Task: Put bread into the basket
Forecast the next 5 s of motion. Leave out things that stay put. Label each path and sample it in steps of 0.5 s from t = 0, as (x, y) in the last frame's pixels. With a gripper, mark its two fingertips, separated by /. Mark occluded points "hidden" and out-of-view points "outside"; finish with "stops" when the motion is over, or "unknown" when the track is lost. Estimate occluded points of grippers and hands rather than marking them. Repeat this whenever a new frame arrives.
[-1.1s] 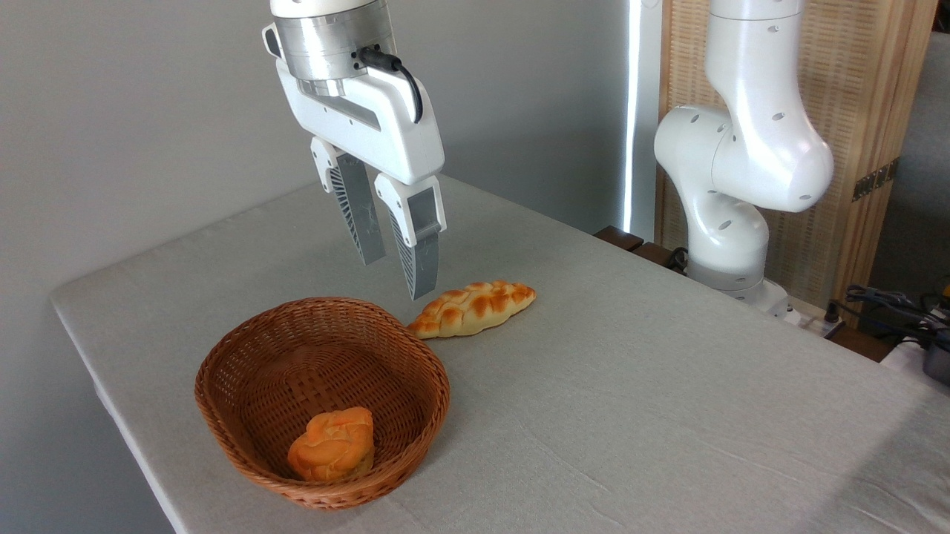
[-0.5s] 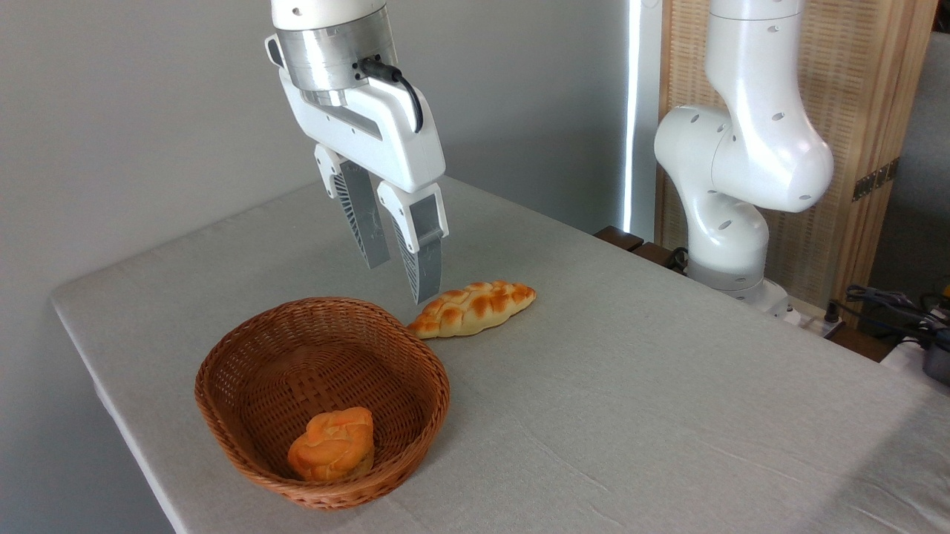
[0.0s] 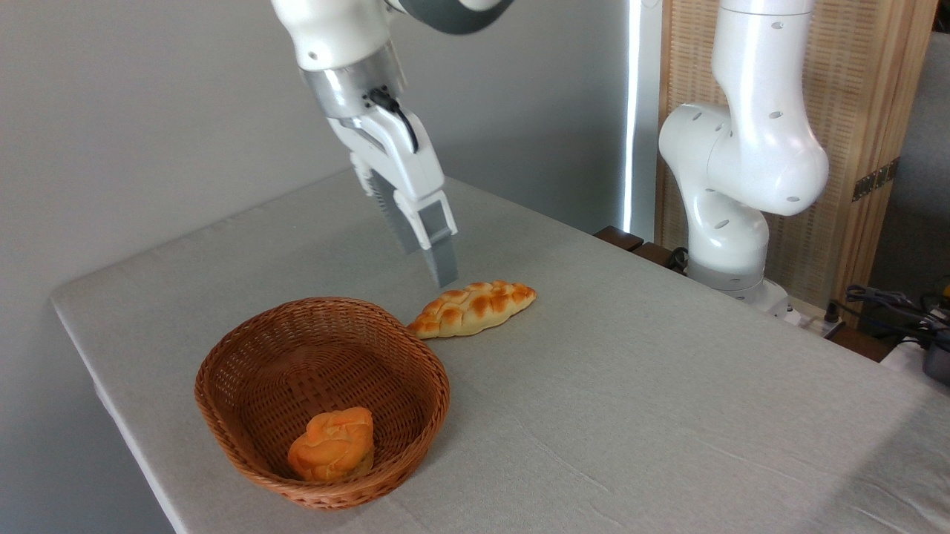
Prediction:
long braided bread: (473, 309) (473, 309) (473, 309) (473, 309) (473, 309) (473, 309) (473, 309) (469, 286) (402, 246) (315, 298) (300, 355)
white gripper with gray fingers: (416, 251)/(447, 285) (453, 259)/(481, 293) (464, 267)/(489, 303) (467, 282)/(490, 317) (466, 291)/(488, 325) (466, 291)/(488, 326) (472, 299)/(484, 317) (471, 279)/(479, 292) (410, 240)/(419, 252) (324, 289)/(335, 303) (306, 337)/(324, 355)

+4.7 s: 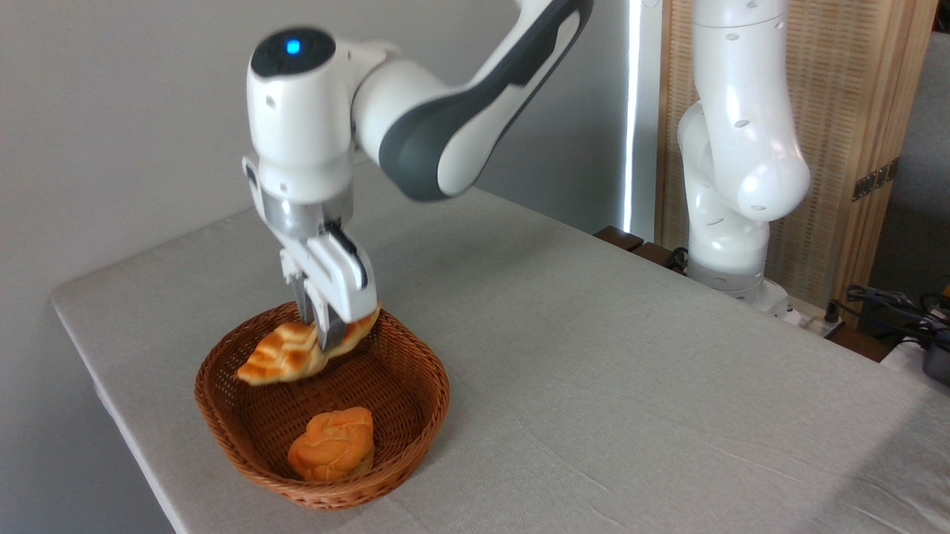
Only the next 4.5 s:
long braided bread: (306, 347) (297, 360) (299, 370) stops
white gripper with gray fingers: (313, 332)/(328, 349) (301, 340)/(321, 359) (289, 330)/(317, 361) (282, 314)/(318, 355) (334, 246)/(370, 286) (352, 237)/(392, 276) (352, 240)/(392, 279) stops

